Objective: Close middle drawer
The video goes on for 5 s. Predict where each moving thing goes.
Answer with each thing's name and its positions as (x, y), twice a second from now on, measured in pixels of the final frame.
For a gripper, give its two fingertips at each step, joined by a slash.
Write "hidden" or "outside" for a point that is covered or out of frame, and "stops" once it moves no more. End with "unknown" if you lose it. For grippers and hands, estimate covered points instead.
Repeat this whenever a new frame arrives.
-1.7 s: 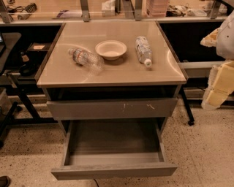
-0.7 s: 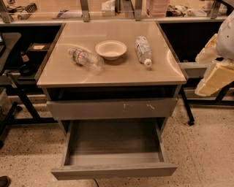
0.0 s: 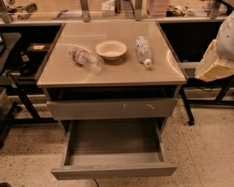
robot gripper: (196, 74)/(197, 77) (196, 74)/(197, 77) (195, 90)/(197, 94) (194, 114)/(195, 118) (191, 144)/(192, 148) (189, 155)/(191, 159) (187, 173)/(188, 175) (184, 186)/(186, 186) (182, 186)/(184, 186) (174, 186)/(176, 186) (166, 184)/(168, 186)

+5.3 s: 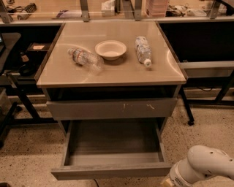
gray wooden drawer: (114, 147) (114, 147) (114, 146) (114, 144) (114, 142) (113, 137) (114, 134) (114, 131) (113, 129) (113, 126) (113, 123)
robot gripper: (161, 182)/(162, 185) (159, 182)/(160, 185) (156, 178)/(157, 181) (153, 171)/(154, 174) (149, 164)/(151, 167) (146, 160)/(147, 163) (143, 157)/(144, 160) (142, 153)/(144, 155) (141, 148)/(143, 151) (141, 144)/(142, 146) (141, 140)/(142, 142)

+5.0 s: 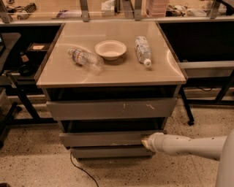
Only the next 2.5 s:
robot gripper: (141, 140)/(142, 142) (142, 137)/(143, 139) (142, 135)/(143, 137) (144, 136)/(145, 138) (149, 133)/(150, 135) (155, 129)/(156, 132)

